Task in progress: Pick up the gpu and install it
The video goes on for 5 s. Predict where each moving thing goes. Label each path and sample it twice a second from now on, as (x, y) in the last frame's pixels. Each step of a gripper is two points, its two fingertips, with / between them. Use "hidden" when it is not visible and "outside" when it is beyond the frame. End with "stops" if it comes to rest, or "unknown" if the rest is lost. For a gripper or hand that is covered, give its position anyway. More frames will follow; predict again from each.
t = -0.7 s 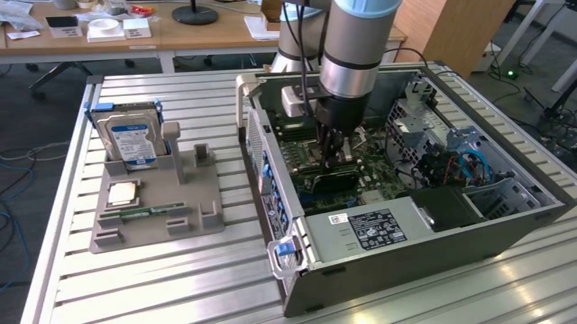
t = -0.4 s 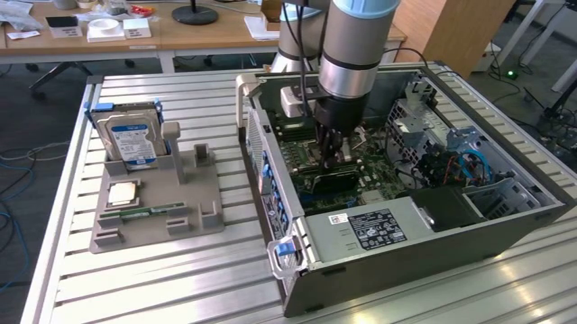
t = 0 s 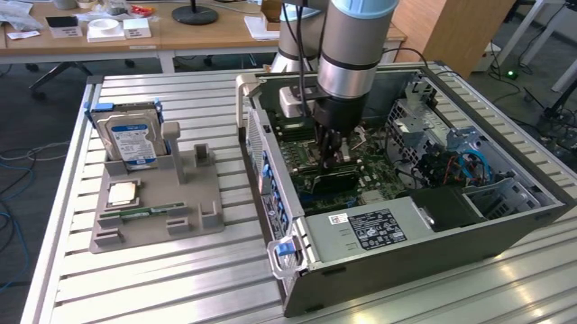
gripper: (323, 173)/(324, 173) (323, 173)/(323, 174) (323, 174)/(323, 174) (323, 174)/(323, 174) (323, 172)/(323, 173) (324, 169)/(324, 169) (325, 166)/(326, 167) (327, 164)/(327, 164) (327, 161)/(328, 161) stops

